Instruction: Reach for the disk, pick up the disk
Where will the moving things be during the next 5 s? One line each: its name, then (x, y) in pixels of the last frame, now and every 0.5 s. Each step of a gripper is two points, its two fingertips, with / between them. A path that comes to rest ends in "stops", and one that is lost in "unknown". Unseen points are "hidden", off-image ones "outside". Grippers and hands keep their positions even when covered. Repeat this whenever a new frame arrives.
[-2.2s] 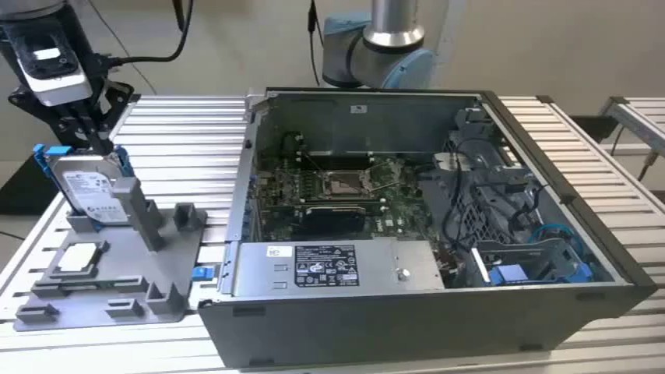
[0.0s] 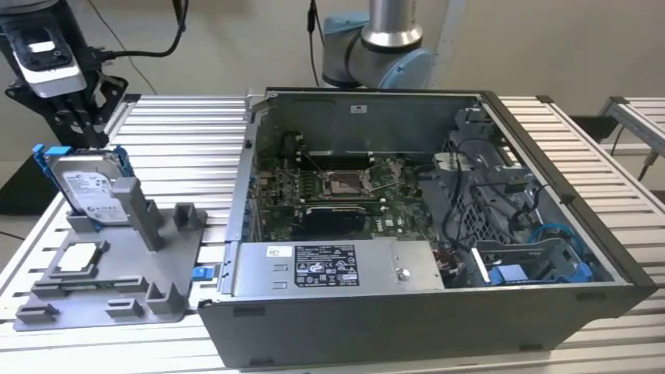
black robot gripper: (98, 148)/(104, 146) (79, 149)/(85, 148) (64, 148)/(70, 147) (55, 148)/(62, 147) (51, 149)/(57, 148) stops

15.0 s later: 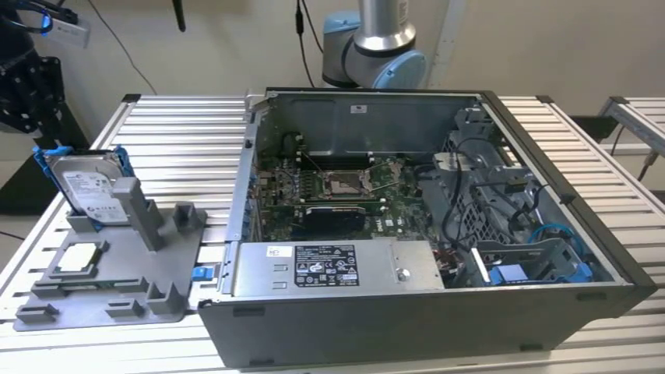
black robot gripper: (52, 153)/(59, 137) (46, 158)/(62, 128) (41, 163)/(64, 121) (42, 165)/(65, 123) (45, 169)/(68, 126) (50, 174)/(72, 131) (55, 178)/(77, 136) (59, 183)/(81, 140) (63, 188)/(85, 145) (67, 191)/(88, 148) (71, 194)/(91, 151)

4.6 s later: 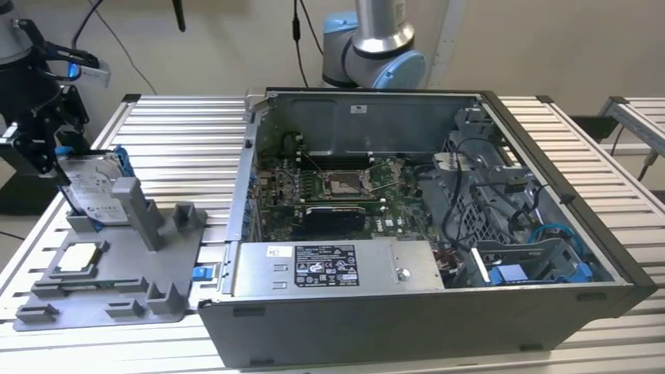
black robot gripper: (68, 191)/(88, 149) (72, 194)/(92, 152) (75, 197)/(94, 154) (77, 198)/(96, 156) (78, 200)/(97, 158) (80, 201)/(98, 160) (81, 199)/(97, 162) (82, 197)/(95, 166) (83, 194)/(93, 169) (84, 192)/(92, 172) (84, 190)/(90, 174)

